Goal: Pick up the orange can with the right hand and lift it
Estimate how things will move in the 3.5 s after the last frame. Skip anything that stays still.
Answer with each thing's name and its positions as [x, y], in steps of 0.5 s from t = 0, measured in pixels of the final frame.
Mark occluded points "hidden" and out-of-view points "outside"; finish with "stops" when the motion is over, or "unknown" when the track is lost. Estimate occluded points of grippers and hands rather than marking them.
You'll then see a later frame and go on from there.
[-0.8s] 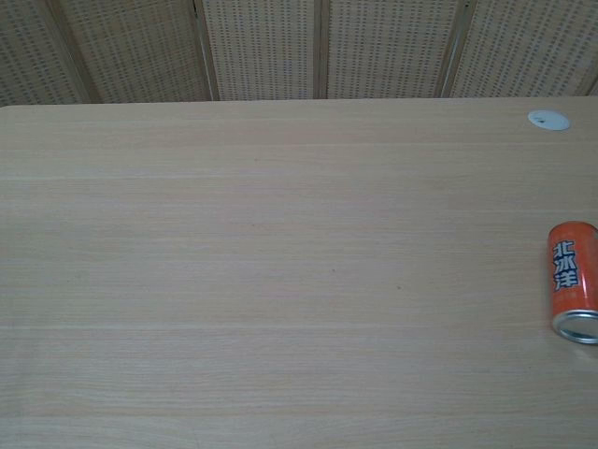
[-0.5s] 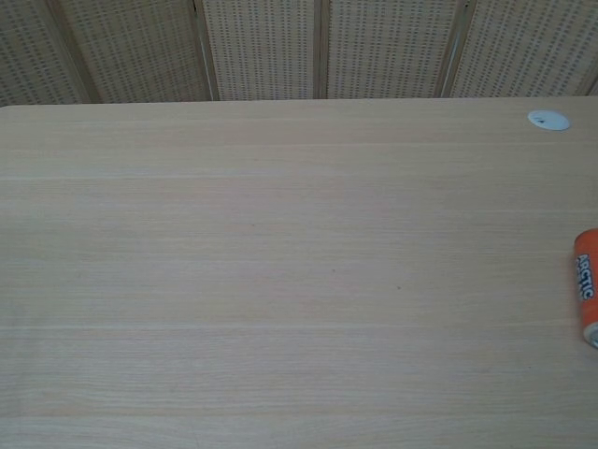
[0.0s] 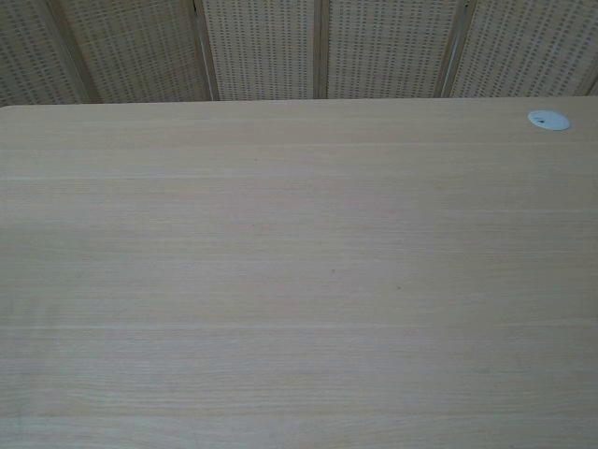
orange soda can: hidden hidden hidden hidden hidden hidden [578, 100] [553, 9]

